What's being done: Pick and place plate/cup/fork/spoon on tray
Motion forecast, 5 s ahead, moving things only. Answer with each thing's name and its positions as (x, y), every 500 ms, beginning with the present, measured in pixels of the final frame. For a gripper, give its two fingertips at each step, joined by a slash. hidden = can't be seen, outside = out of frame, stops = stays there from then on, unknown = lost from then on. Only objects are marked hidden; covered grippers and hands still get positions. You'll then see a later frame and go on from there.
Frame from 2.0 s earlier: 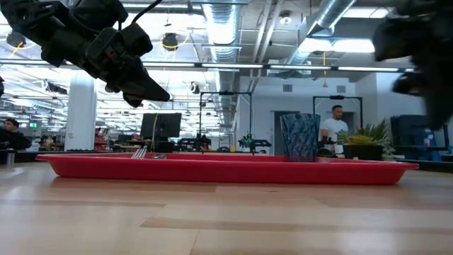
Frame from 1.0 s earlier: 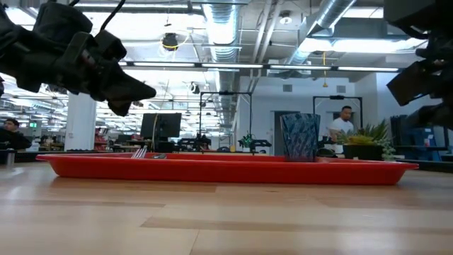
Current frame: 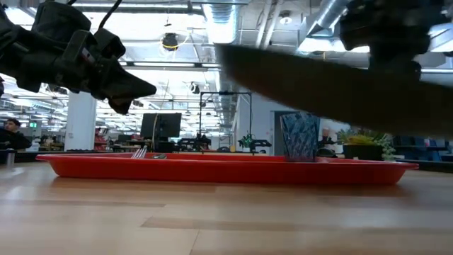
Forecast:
dark round plate: (357, 94) (293, 119) (255, 140) (244, 149) (241, 150) (228, 153) (228, 154) (229, 154) (229, 154) (229, 154) (233, 154)
robot's left gripper: (156, 91)/(156, 91) (157, 86)/(157, 85) (154, 87)/(154, 87) (150, 92)/(150, 92) (151, 92)/(151, 92) (151, 92)/(151, 92) (150, 93)/(150, 93) (149, 93)/(149, 93) (144, 94)/(144, 94) stops
robot's right gripper: (370, 99)/(370, 100) (333, 108)/(334, 108) (309, 139)/(310, 139) (305, 148)/(307, 149) (306, 147)/(308, 148) (294, 159)/(296, 160) (293, 156)/(297, 159) (289, 151)/(301, 157) (303, 120)/(314, 126) (371, 165)/(372, 165) (407, 170)/(407, 170)

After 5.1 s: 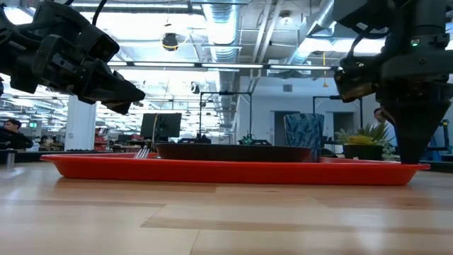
robot's left gripper: (143, 97)/(143, 97) (141, 88)/(141, 88) (147, 78)/(147, 78) (147, 81)/(147, 81) (146, 77)/(146, 77) (142, 73)/(142, 73) (128, 72)/(128, 72) (120, 57)/(120, 57) (124, 65)/(124, 65) stops
robot's right gripper: (408, 170)/(408, 170) (380, 136)/(379, 136) (286, 69)/(286, 69) (291, 73)/(291, 73) (319, 80)/(319, 80) (335, 83)/(334, 83) (346, 75)/(346, 75) (346, 78)/(346, 79) stops

